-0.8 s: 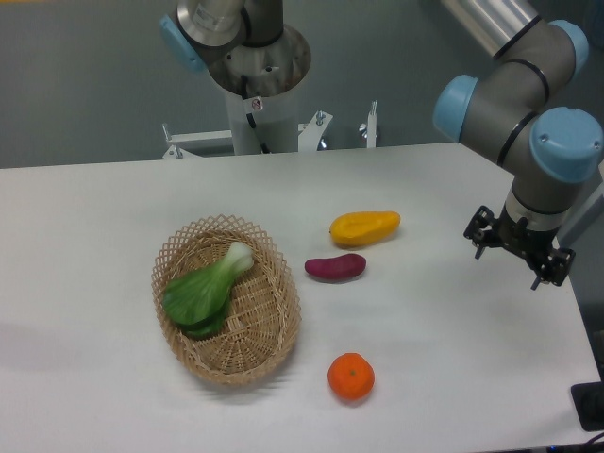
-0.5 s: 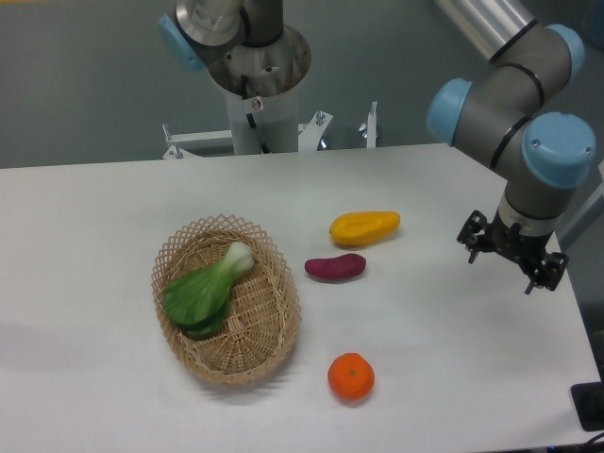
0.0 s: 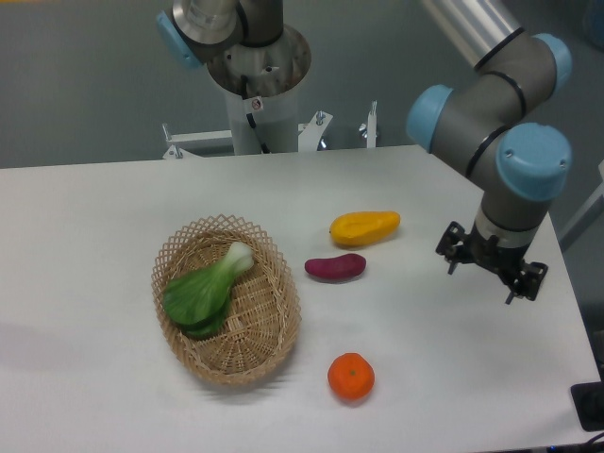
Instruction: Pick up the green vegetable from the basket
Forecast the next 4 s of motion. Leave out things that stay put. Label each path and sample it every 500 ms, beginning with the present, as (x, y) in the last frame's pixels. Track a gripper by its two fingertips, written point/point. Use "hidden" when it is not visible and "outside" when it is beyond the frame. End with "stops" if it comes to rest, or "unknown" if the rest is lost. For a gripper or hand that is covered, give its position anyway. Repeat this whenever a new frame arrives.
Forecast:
green bok choy: (205, 291) (205, 291) (205, 291) (205, 291) (205, 291) (209, 293) (226, 297) (288, 308) (388, 307)
gripper: (507, 297)/(454, 270) (451, 299)/(401, 271) (361, 306)/(313, 280) (249, 300)/(208, 272) (237, 291)/(199, 263) (228, 291)/(212, 281) (225, 284)/(224, 283) (289, 297)/(287, 296) (388, 288)/(386, 287)

